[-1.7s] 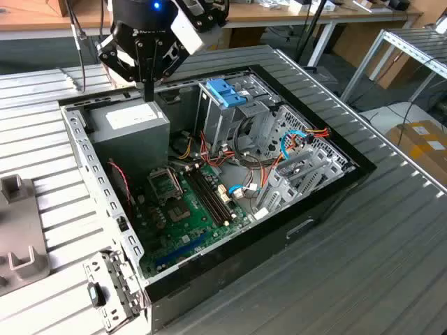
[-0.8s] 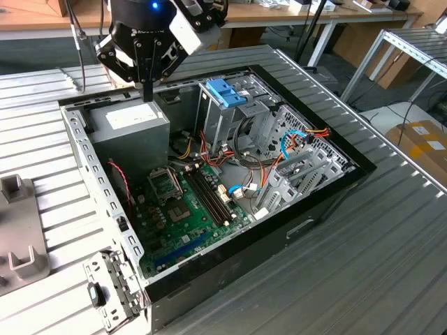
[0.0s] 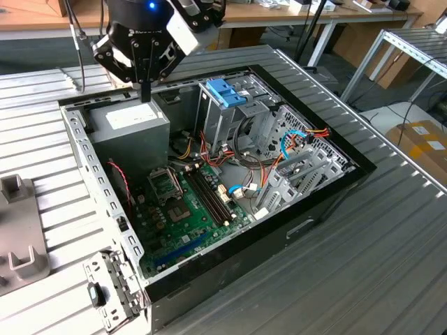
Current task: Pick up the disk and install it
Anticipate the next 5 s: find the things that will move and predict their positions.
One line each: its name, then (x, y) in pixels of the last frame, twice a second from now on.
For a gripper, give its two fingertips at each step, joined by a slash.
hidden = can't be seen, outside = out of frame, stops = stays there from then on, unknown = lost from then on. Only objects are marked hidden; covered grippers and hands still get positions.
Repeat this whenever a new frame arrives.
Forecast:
gripper: (148, 101)/(148, 101) (147, 101)/(147, 101) (145, 102)/(145, 102) (145, 102)/(144, 102) (144, 102)/(144, 102) (142, 102)/(142, 102) (141, 103)/(141, 103) (140, 103)/(140, 103) stops

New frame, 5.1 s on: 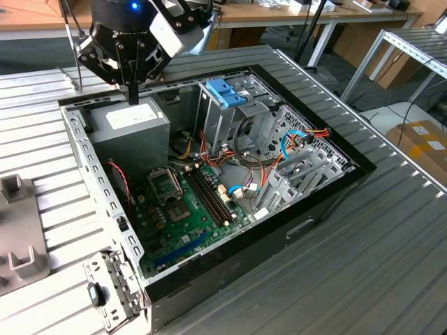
gripper: (136, 104)/(136, 104) (135, 104)/(135, 104) (134, 104)/(134, 104) (132, 105)/(132, 105) (131, 105)/(131, 105) (130, 105)/(130, 105) (128, 105)/(128, 105) (127, 106)/(127, 106) (126, 106)/(125, 106) (124, 106)/(124, 106) (122, 107)/(122, 107)

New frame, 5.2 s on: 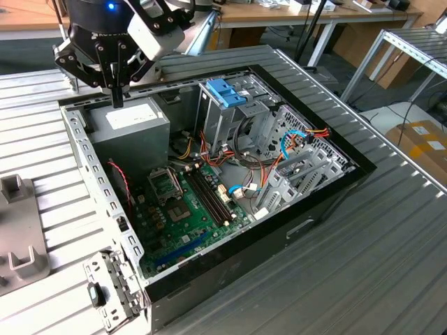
gripper: (121, 107)/(121, 107) (120, 107)/(120, 107) (118, 108)/(117, 108) (116, 108)/(116, 108) (114, 108)/(114, 108) (112, 109)/(112, 109) (110, 109)/(110, 109) (108, 110)/(107, 110) (105, 110)/(105, 110) (103, 111)/(103, 111) (101, 111)/(101, 111)

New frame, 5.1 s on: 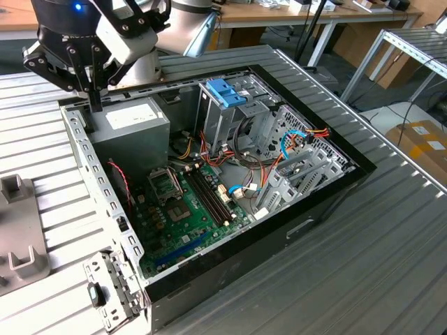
gripper: (100, 111)/(100, 111) (98, 112)/(98, 112) (96, 112)/(96, 112) (95, 113)/(95, 113) (93, 113)/(93, 113) (91, 114)/(91, 114) (89, 114)/(89, 114) (87, 114)/(87, 114) (85, 115)/(85, 115) (84, 115)/(83, 115) (81, 116)/(81, 116)

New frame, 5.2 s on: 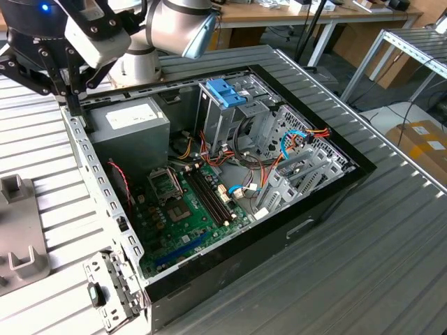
gripper: (80, 116)/(80, 116) (78, 116)/(78, 116) (77, 117)/(76, 117) (75, 117)/(75, 117) (73, 117)/(73, 117) (71, 118)/(70, 118) (68, 118)/(68, 118) (66, 119)/(66, 119) (65, 119)/(64, 119) (63, 120)/(63, 120) (61, 120)/(61, 120)

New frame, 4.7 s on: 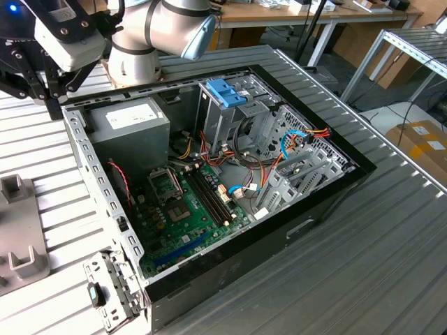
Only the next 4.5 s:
gripper: (62, 120)/(62, 120) (60, 120)/(60, 120) (58, 121)/(58, 121) (56, 121)/(56, 121) (54, 122)/(53, 122) (52, 122)/(52, 122) (50, 122)/(50, 122) (48, 123)/(48, 123) (46, 123)/(46, 123) (44, 124)/(43, 124)

